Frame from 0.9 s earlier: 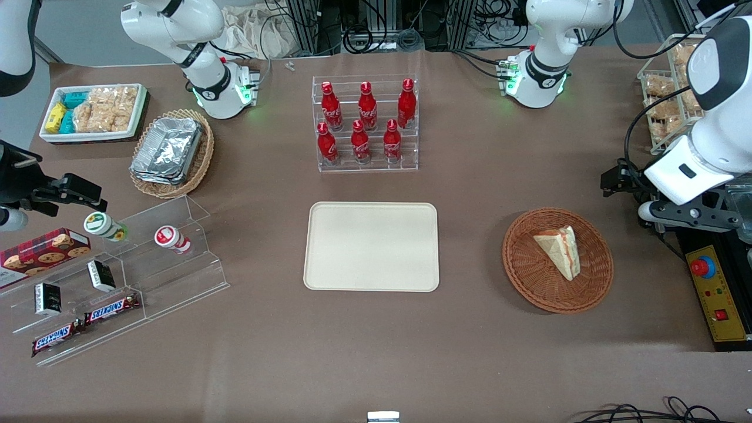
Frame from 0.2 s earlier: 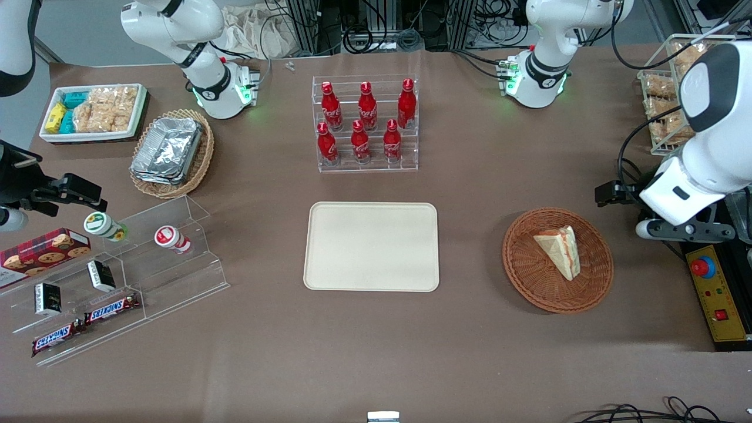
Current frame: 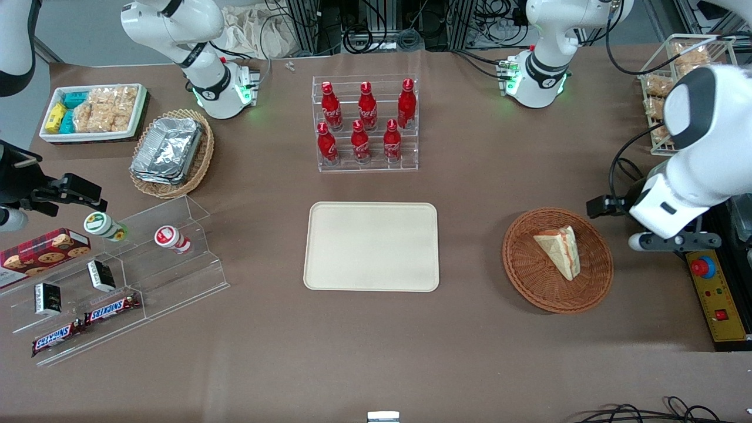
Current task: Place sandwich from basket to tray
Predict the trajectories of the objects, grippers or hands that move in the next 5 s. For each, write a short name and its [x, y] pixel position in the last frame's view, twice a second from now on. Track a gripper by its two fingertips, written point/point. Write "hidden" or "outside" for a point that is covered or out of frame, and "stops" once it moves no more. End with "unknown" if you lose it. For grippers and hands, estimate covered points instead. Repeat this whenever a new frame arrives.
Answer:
triangular sandwich: [560, 250] [560, 250] [560, 250] [560, 250] [560, 250] [560, 250] [572, 252] [594, 241] [537, 228] [477, 227] [439, 231]
gripper: [593, 219]/[636, 218] [573, 241]/[608, 232] [557, 251]/[587, 238] [550, 253]/[579, 240] [548, 252]/[575, 239] [557, 249]/[567, 244] [568, 250]/[574, 247] [601, 237]/[607, 234] [545, 220]/[553, 218] [462, 213]/[470, 212] [435, 221]/[442, 221]

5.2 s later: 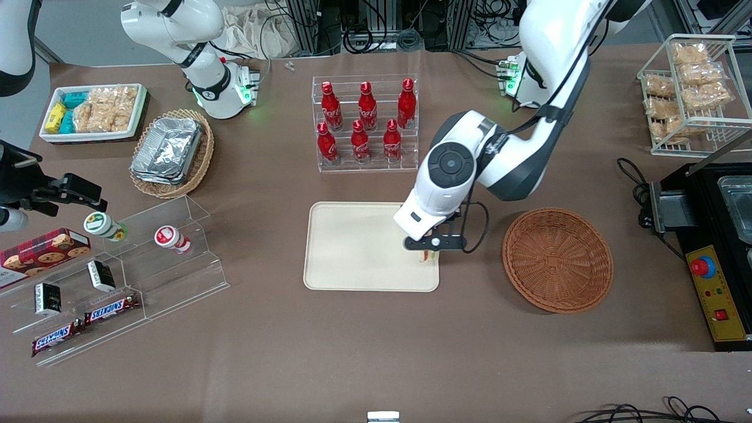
triangular sandwich: [427, 234] [413, 237] [408, 240] stops
gripper: [423, 225]/[430, 225] [409, 229]/[416, 229] [404, 233]/[410, 233] [402, 236]/[409, 236] [403, 237]/[409, 237] [405, 238]/[410, 238] [401, 239]/[415, 239] [392, 239]/[423, 240] [400, 242]/[433, 238] [462, 226]/[502, 221] [525, 206]/[568, 205]

